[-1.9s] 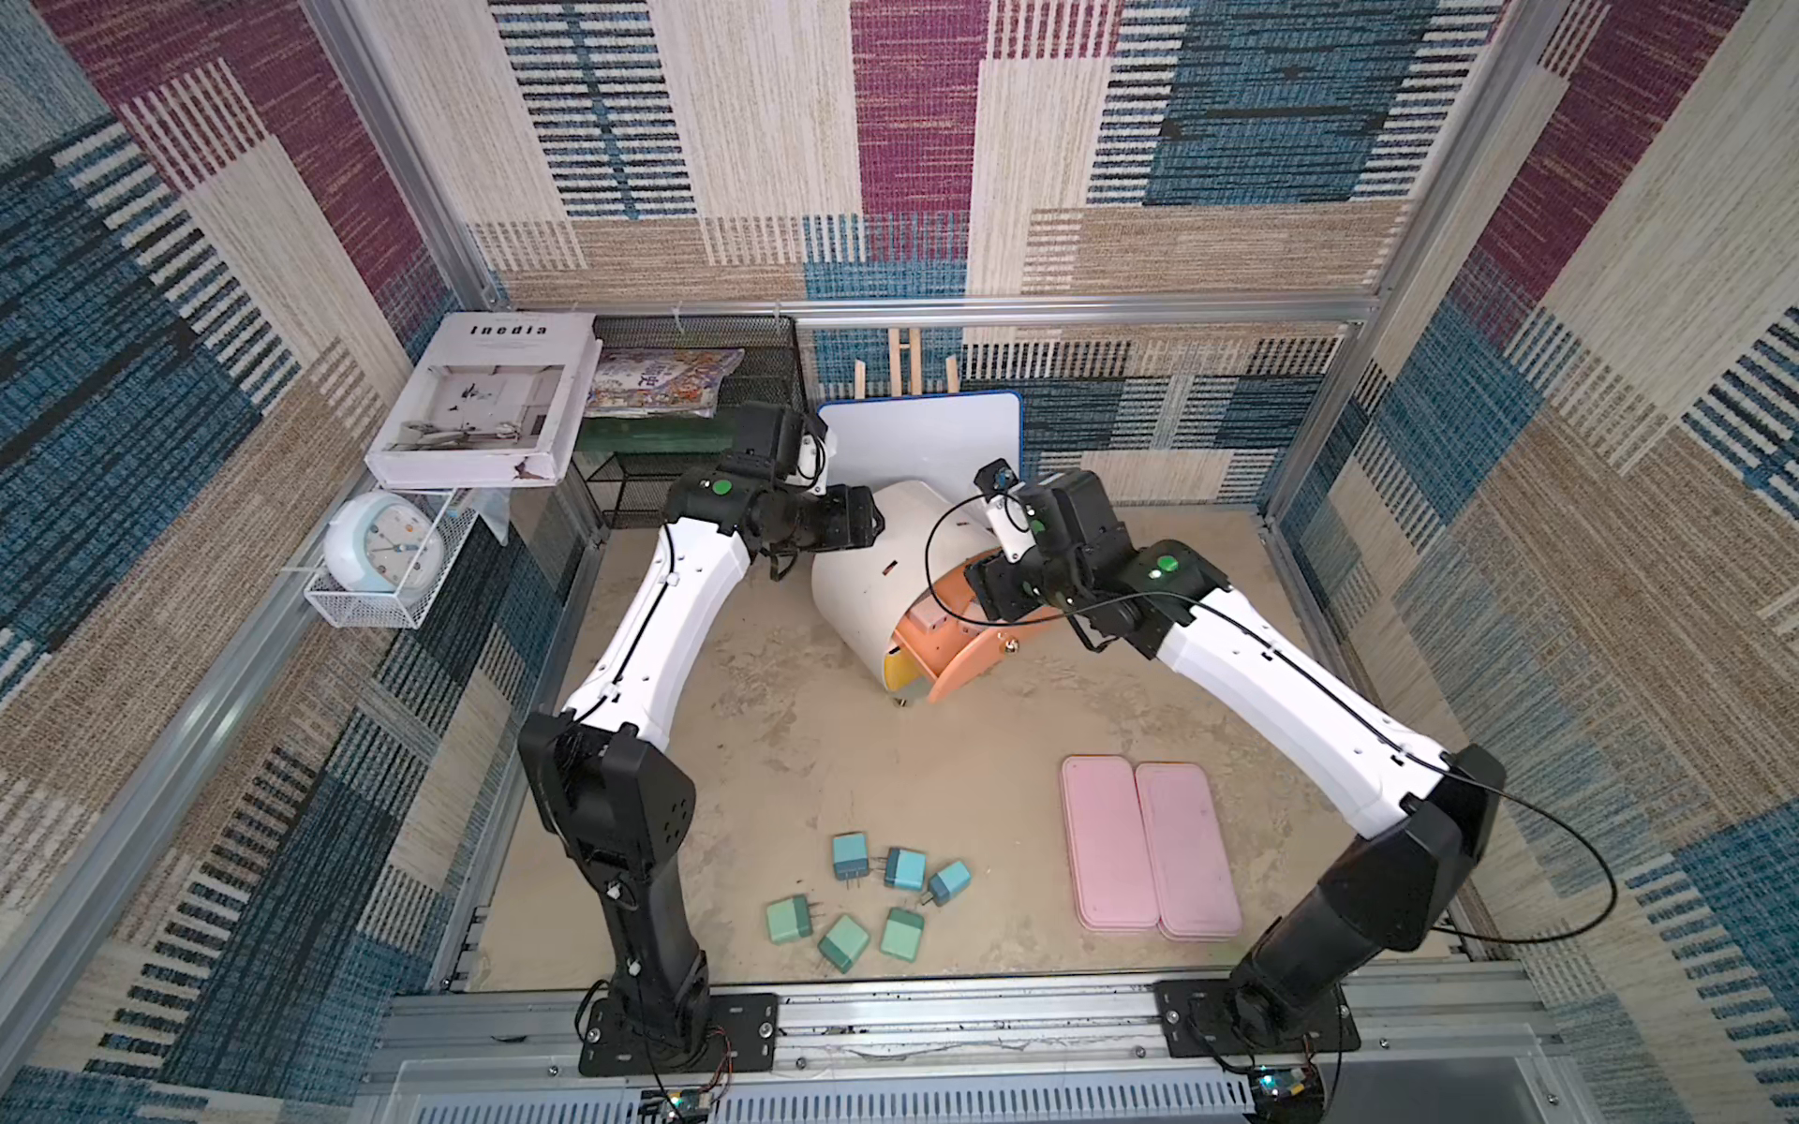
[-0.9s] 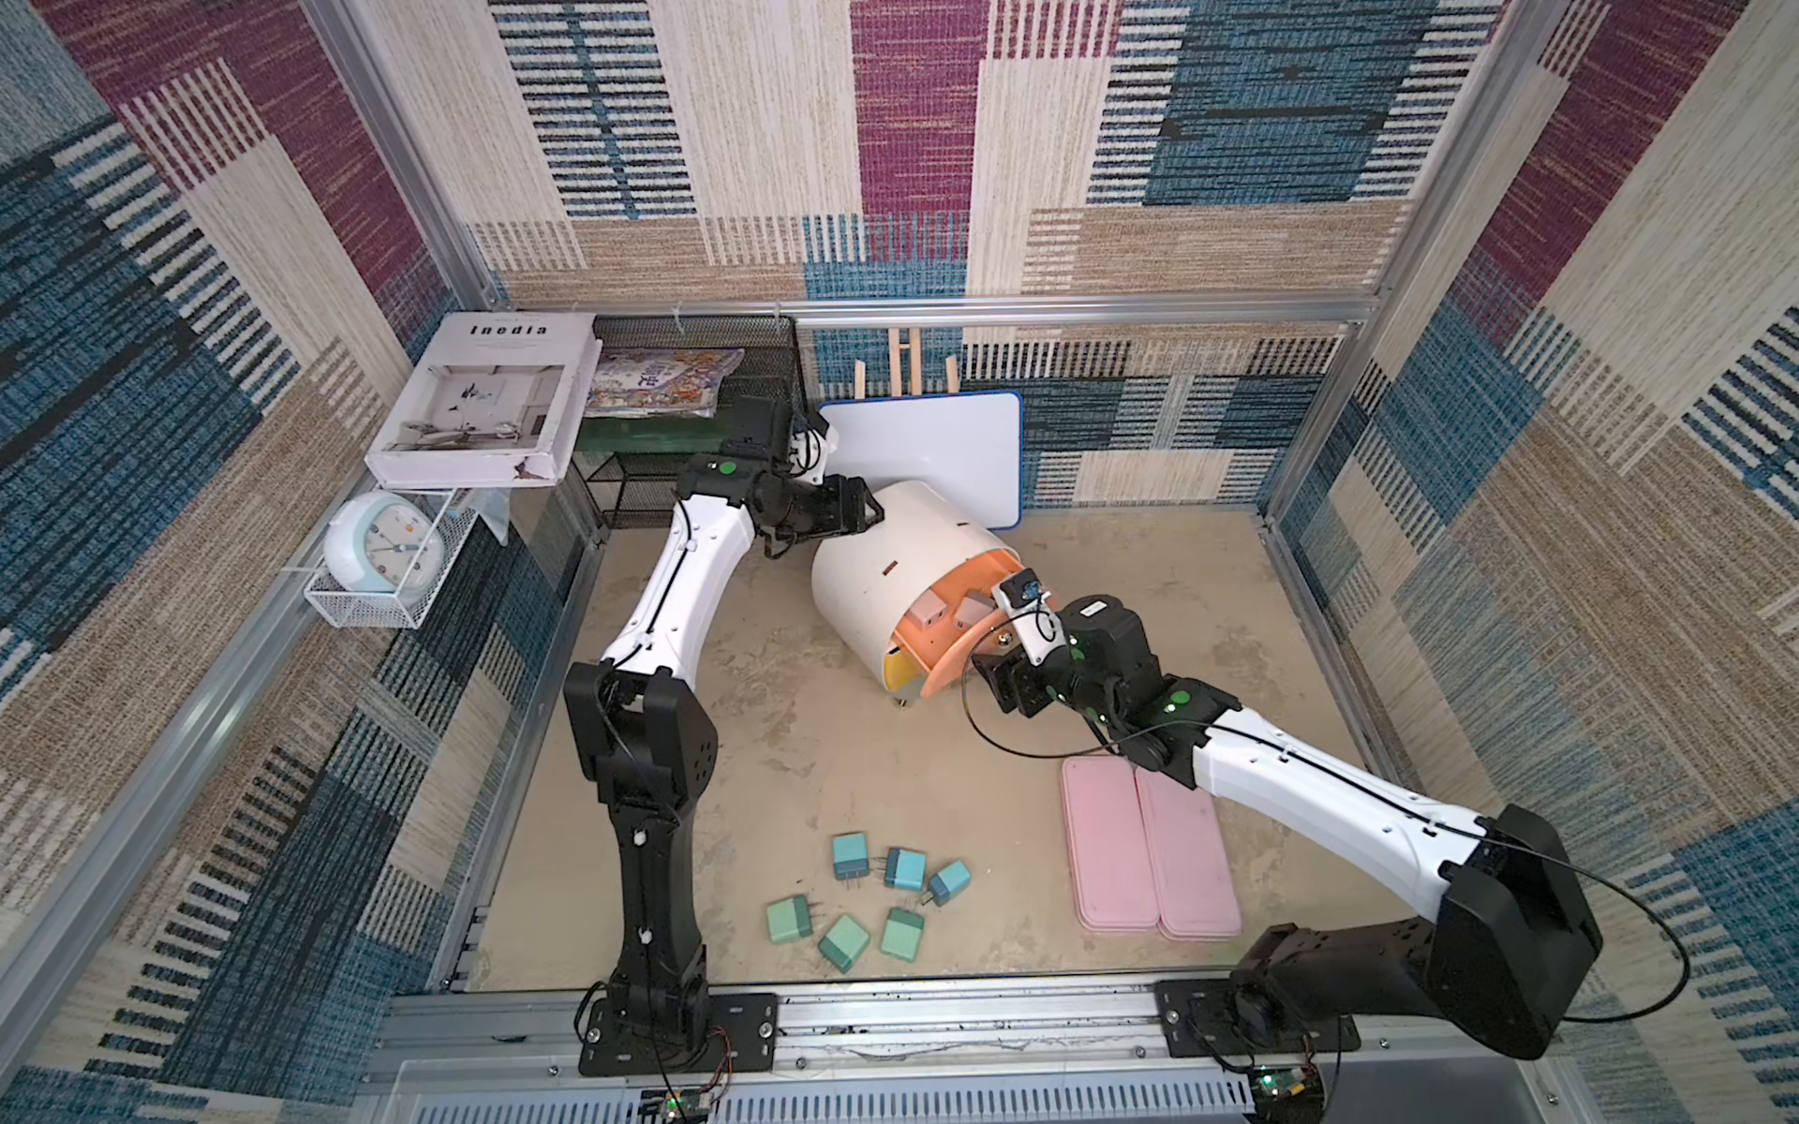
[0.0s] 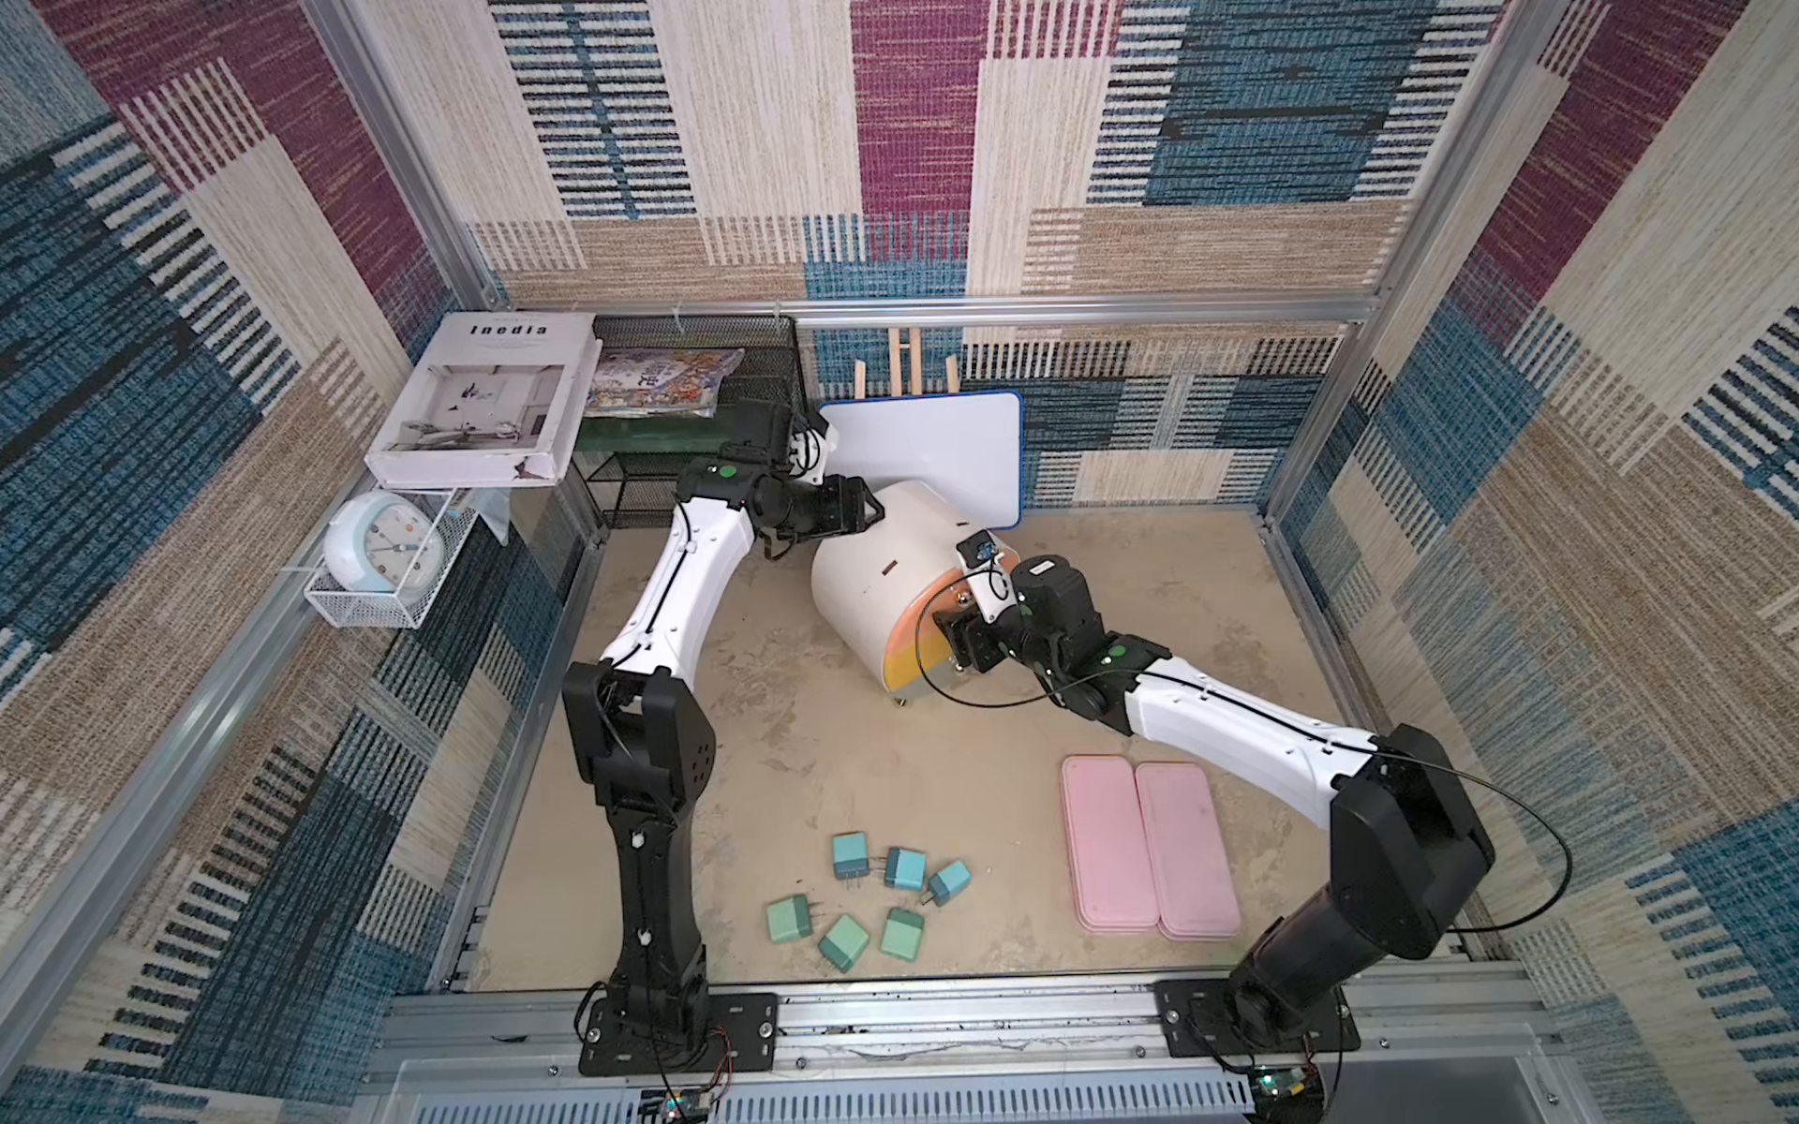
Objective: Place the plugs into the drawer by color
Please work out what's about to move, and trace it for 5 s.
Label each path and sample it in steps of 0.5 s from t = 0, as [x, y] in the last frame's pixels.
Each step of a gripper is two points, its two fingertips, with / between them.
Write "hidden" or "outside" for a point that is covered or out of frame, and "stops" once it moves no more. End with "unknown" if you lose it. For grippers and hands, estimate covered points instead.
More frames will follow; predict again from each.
white rounded drawer cabinet: [911, 584] [913, 586] [916, 587] [916, 587] [916, 587] [916, 587] [929, 577] [938, 574] [944, 578] stops
yellow drawer: [942, 635] [945, 635] [949, 635] [950, 635] [950, 635] [950, 635] [955, 628] [961, 641] [964, 658] stops
left gripper: [883, 517]/[880, 503] [887, 540]/[884, 524] [893, 574]/[890, 555] [896, 586]/[891, 567] [897, 587]/[891, 568] [897, 587]/[891, 568] [884, 580]/[879, 560] [870, 586]/[867, 569] stops
right gripper: [936, 615]/[947, 635] [954, 628]/[964, 645] [980, 647]/[989, 661] [969, 637]/[973, 651] [960, 633]/[963, 647] [956, 632]/[959, 643] [958, 630]/[961, 639] [966, 647]/[969, 655] [972, 686]/[975, 694] [975, 700]/[978, 708] [968, 699]/[974, 711]

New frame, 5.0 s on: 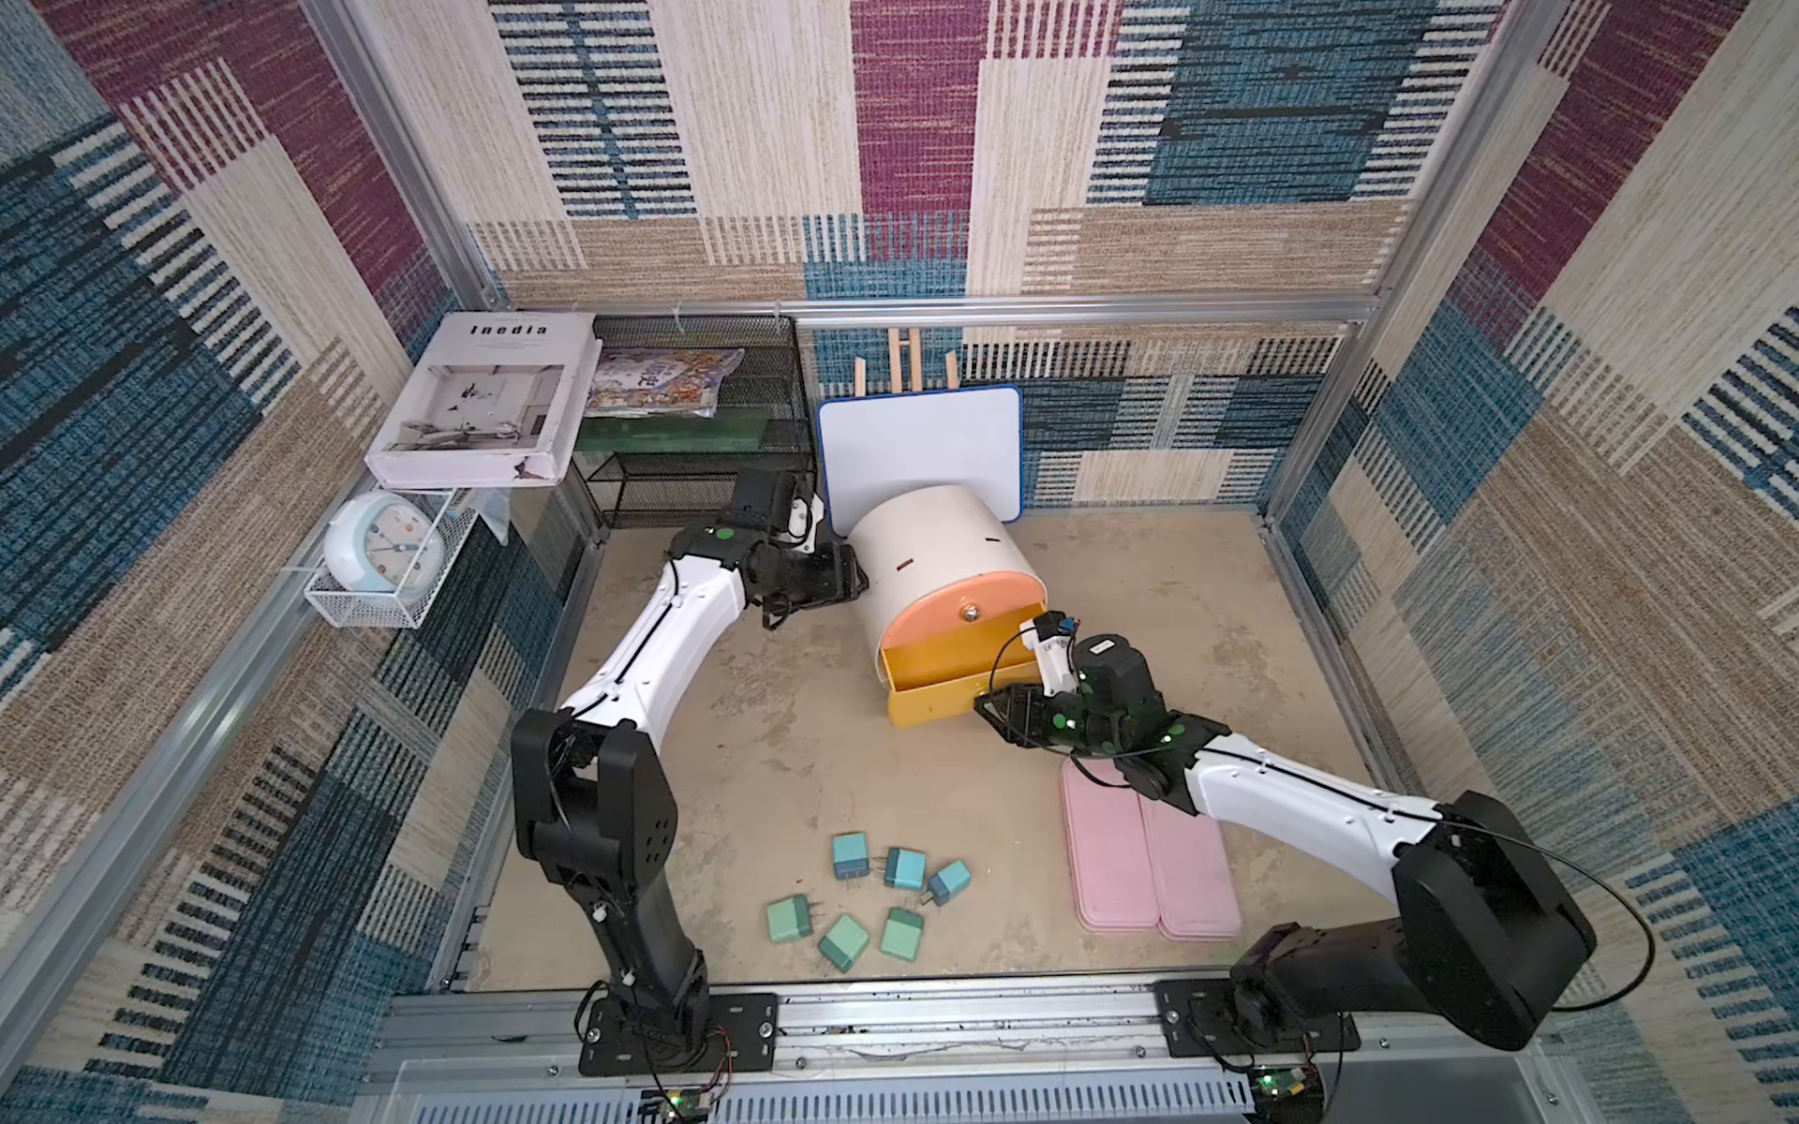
right gripper: [973, 700]/[978, 711] [911, 684]/[925, 709] [877, 680]/[894, 713] [876, 685]/[893, 719] [885, 699]/[902, 732] [990, 634]/[1005, 670] [998, 614]/[1013, 647] [962, 621]/[978, 649] [935, 619]/[951, 644] [937, 764]/[959, 794] [935, 861]/[961, 894]

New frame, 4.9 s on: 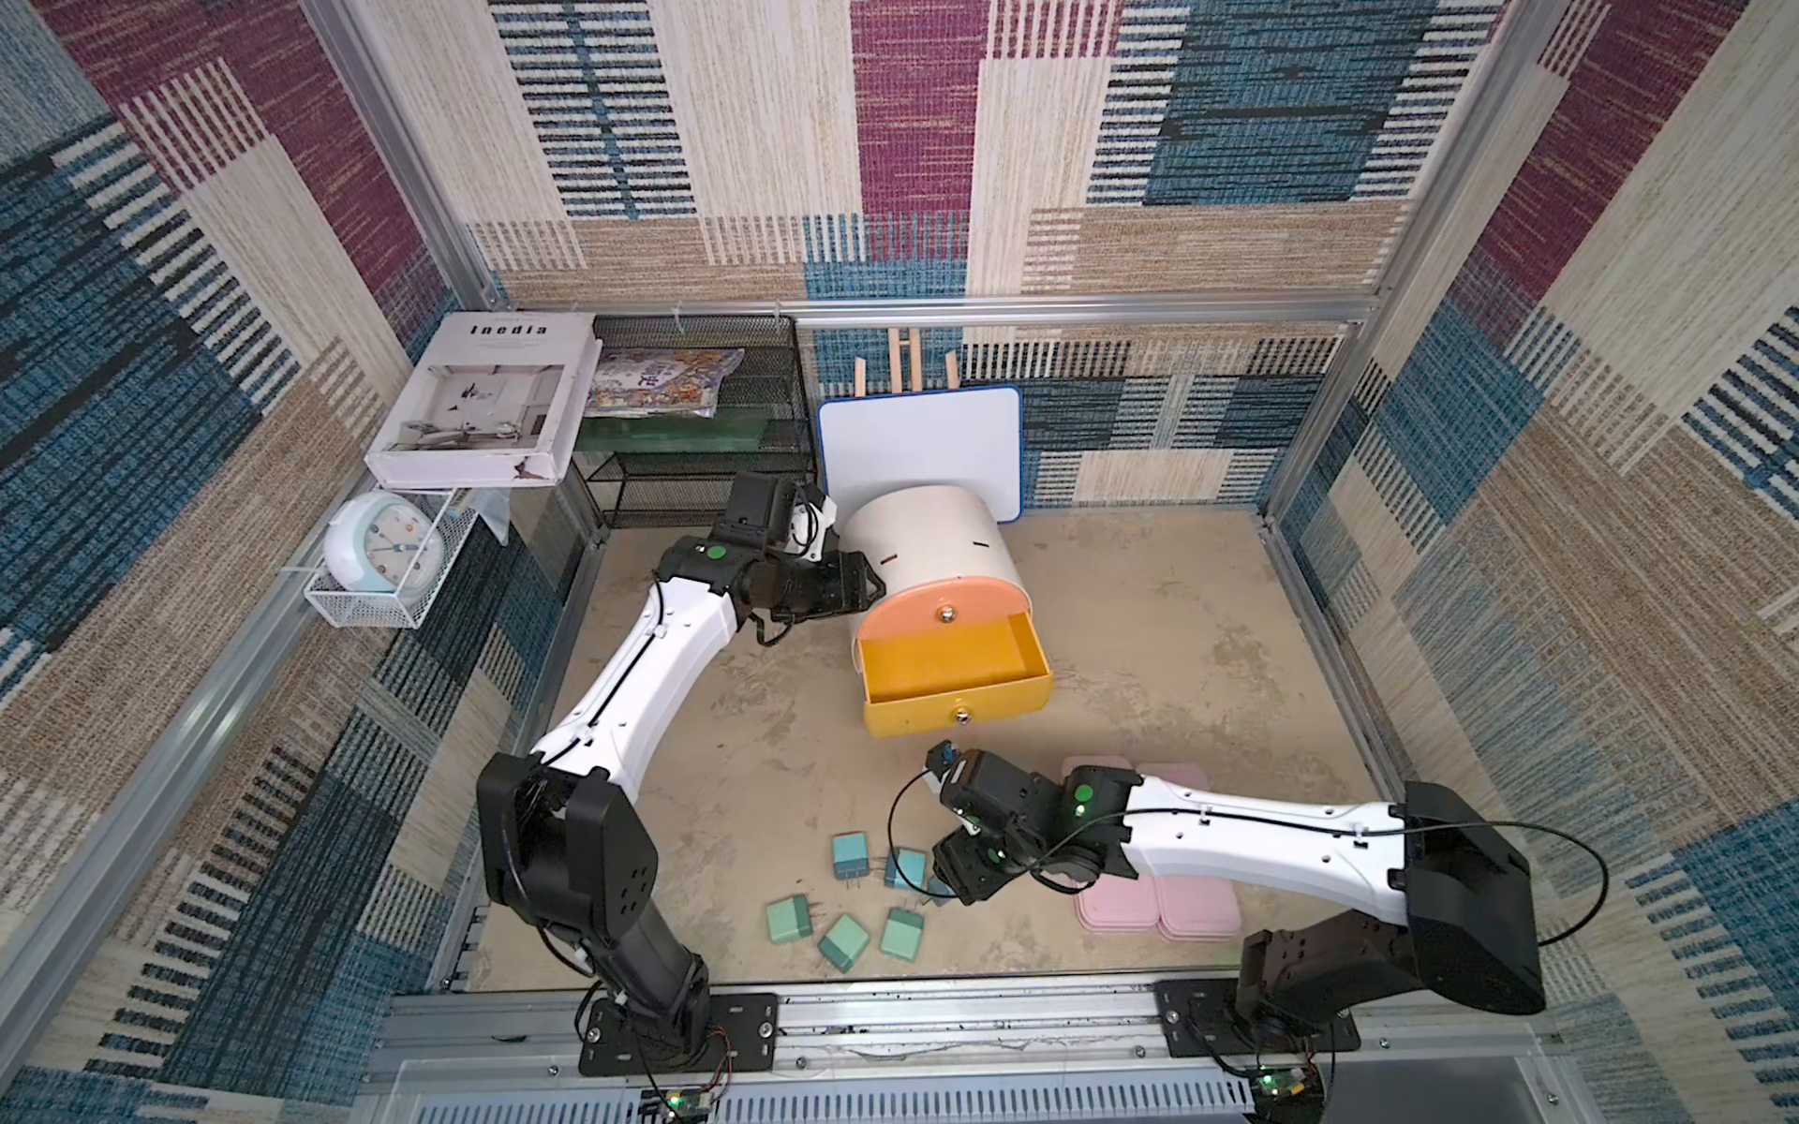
blue plug: [950, 880] hidden hidden hidden hidden hidden hidden [1009, 669] stops
right gripper: [936, 860]/[961, 894] [933, 866]/[958, 895] [930, 871]/[956, 896] [960, 775]/[980, 807] [992, 688]/[1006, 725] [1010, 651]/[1021, 686] [1002, 655]/[1015, 690] [944, 775]/[970, 808] [898, 859]/[928, 890] [891, 862]/[917, 891] [889, 852]/[912, 882]

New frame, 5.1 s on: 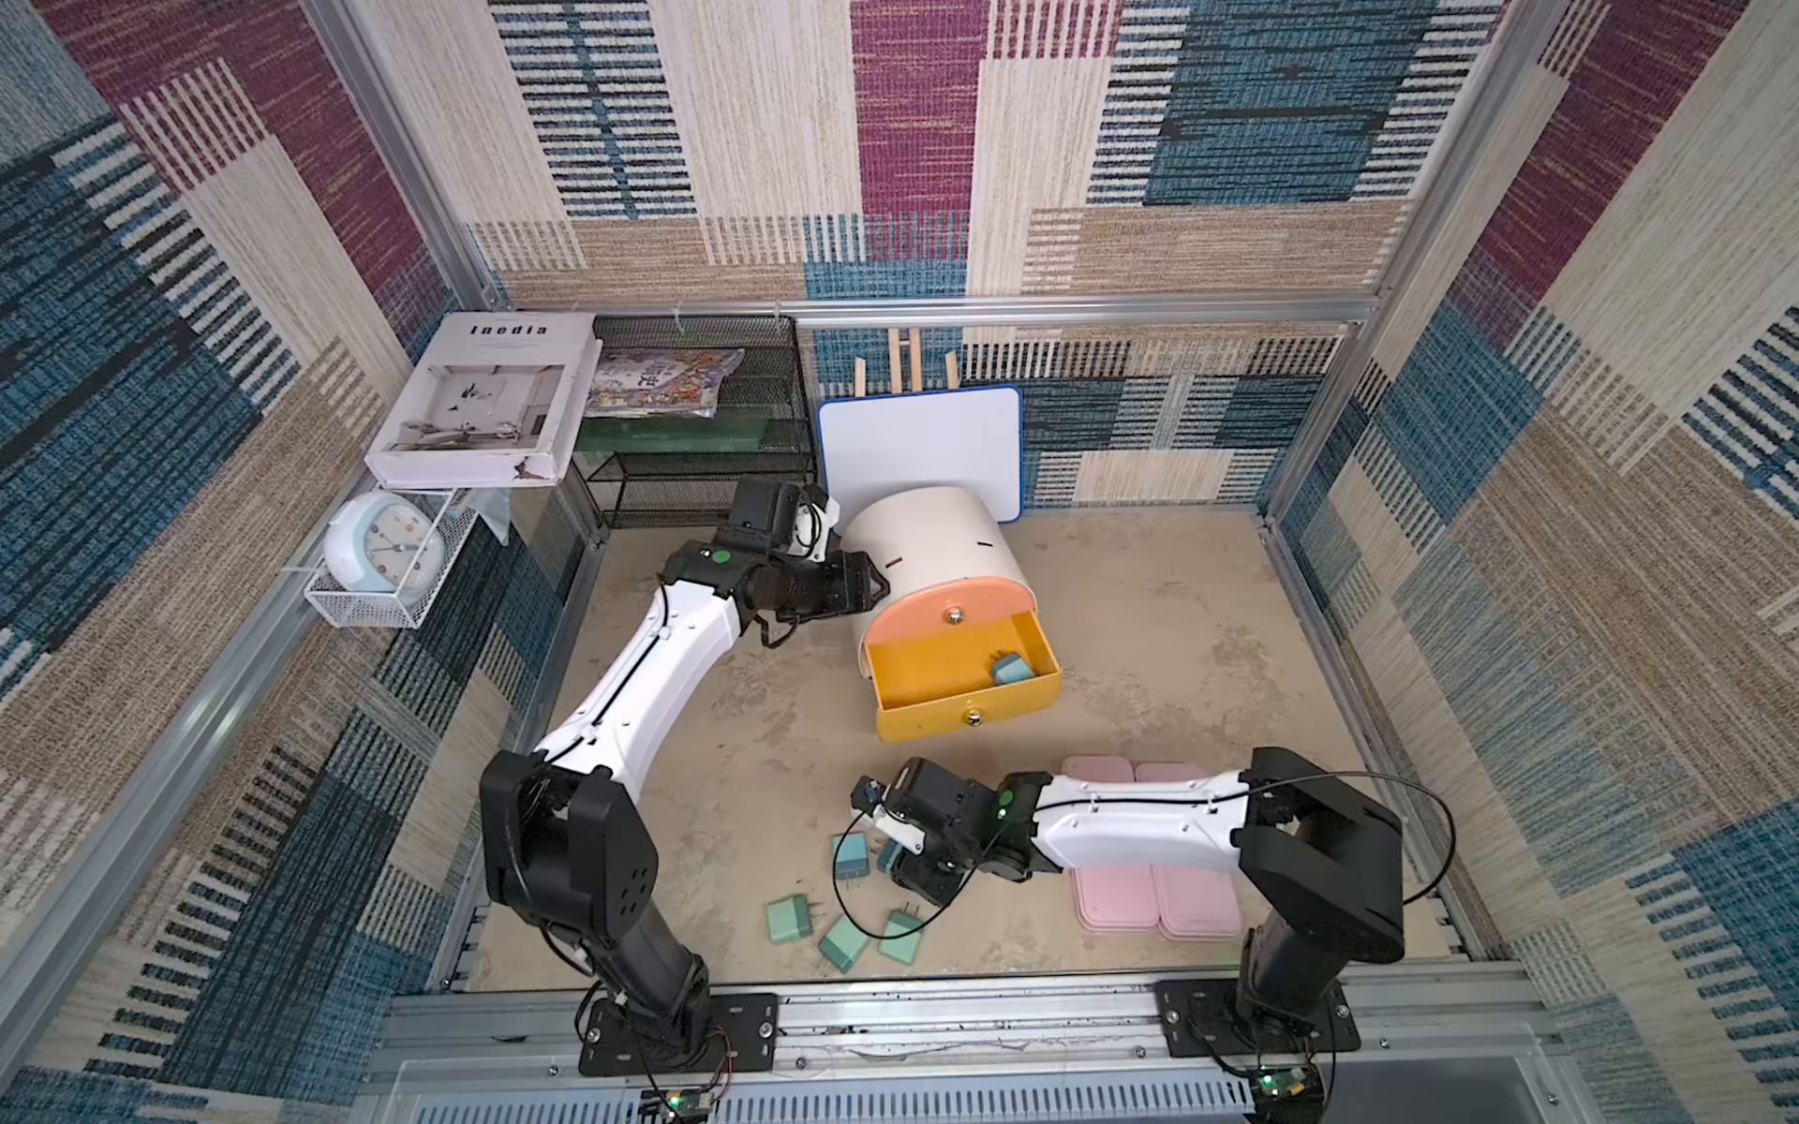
blue plug: [897, 860] [904, 768] hidden hidden hidden hidden [975, 672] stops
right gripper: [888, 849]/[911, 880] [896, 757]/[916, 790] [950, 663]/[967, 700] [963, 656]/[976, 691] [968, 649]/[979, 682] [946, 673]/[965, 706] [876, 789]/[904, 823] [835, 849]/[864, 880] stops

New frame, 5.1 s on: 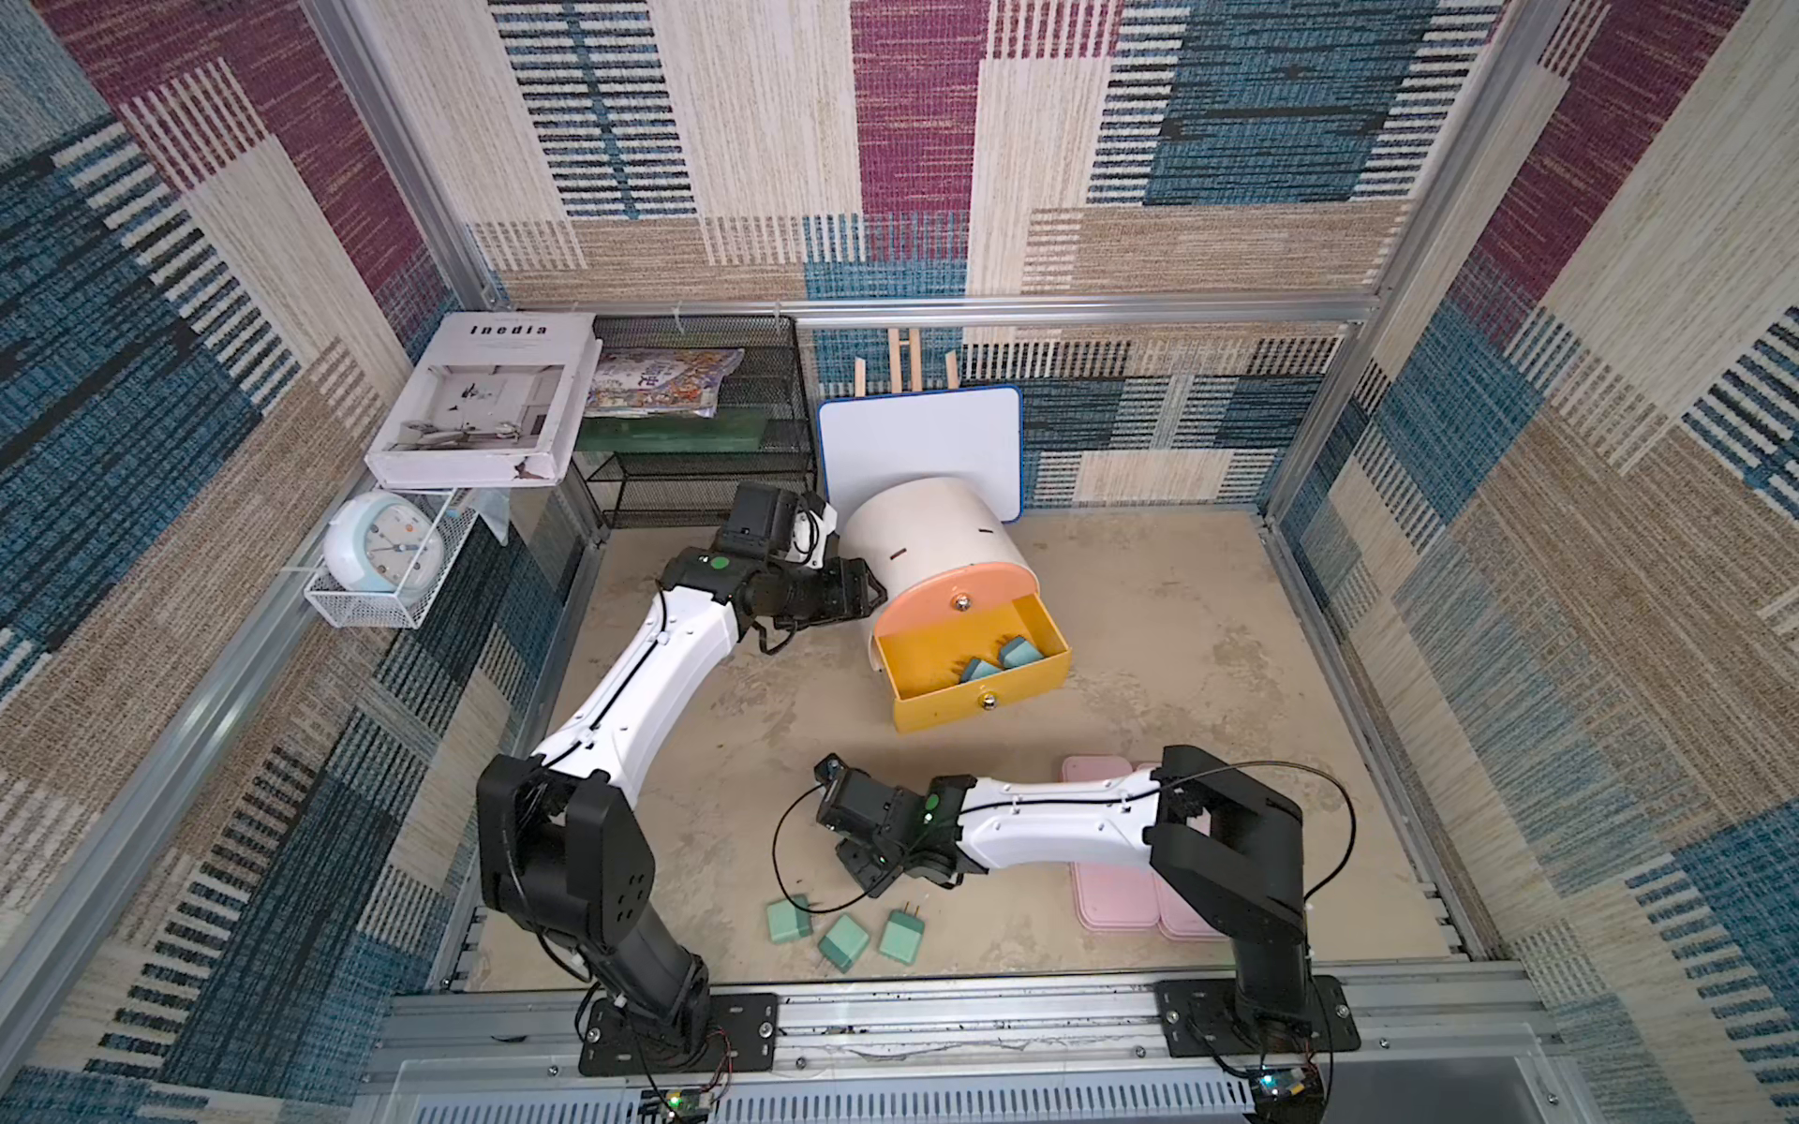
blue plug: hidden [857, 806] [939, 649] hidden hidden [919, 683] [919, 683] [919, 683] [918, 680] [912, 661] hidden
left gripper: [885, 599]/[883, 582] [885, 599]/[883, 582] [888, 596]/[885, 579] [888, 596]/[885, 579] [888, 596]/[885, 579] [888, 556]/[885, 538] [897, 505]/[897, 485] [913, 483]/[916, 466] [922, 495]/[925, 475] stops
right gripper: [840, 846]/[866, 877] [846, 801]/[869, 835] [930, 649]/[947, 683] [916, 656]/[931, 690] [900, 662]/[919, 698] [947, 693]/[967, 730] [983, 725]/[1001, 751] [983, 734]/[998, 752] [970, 722]/[984, 736] [953, 696]/[967, 710] [937, 666]/[951, 678]

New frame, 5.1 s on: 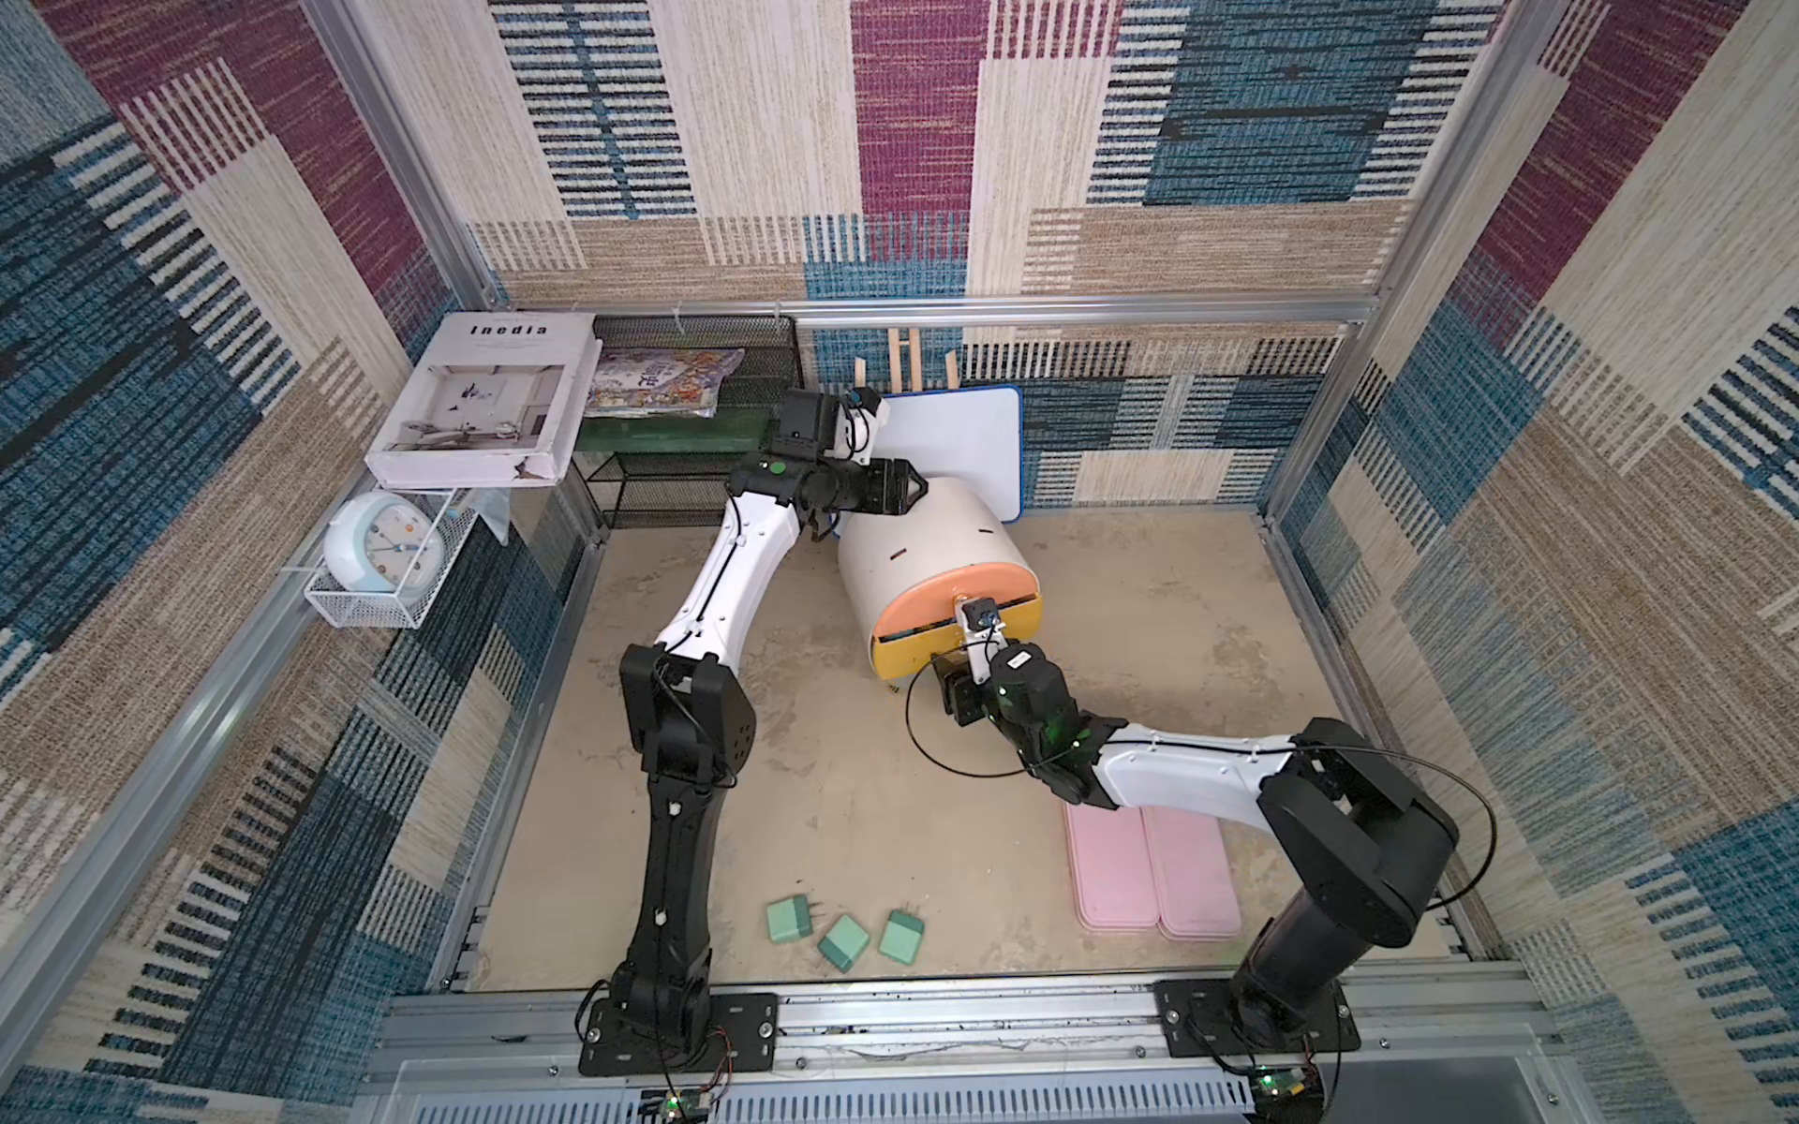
grey-green drawer: hidden [953, 660] [953, 660] [953, 660] [954, 659] [956, 658] [958, 655] [964, 663] [970, 674] [975, 687] [975, 688]
left gripper: [925, 497]/[928, 478] [919, 491]/[921, 472] [903, 496]/[902, 479] [911, 556]/[908, 540] stops
right gripper: [933, 660]/[947, 672] [933, 654]/[947, 665] [953, 671]/[966, 680] [961, 677]/[973, 686] [956, 669]/[967, 676] [950, 660]/[961, 666] [952, 660]/[961, 666] [959, 674]/[967, 677] [970, 705]/[978, 708] [976, 728]/[985, 733] [978, 722]/[987, 733]

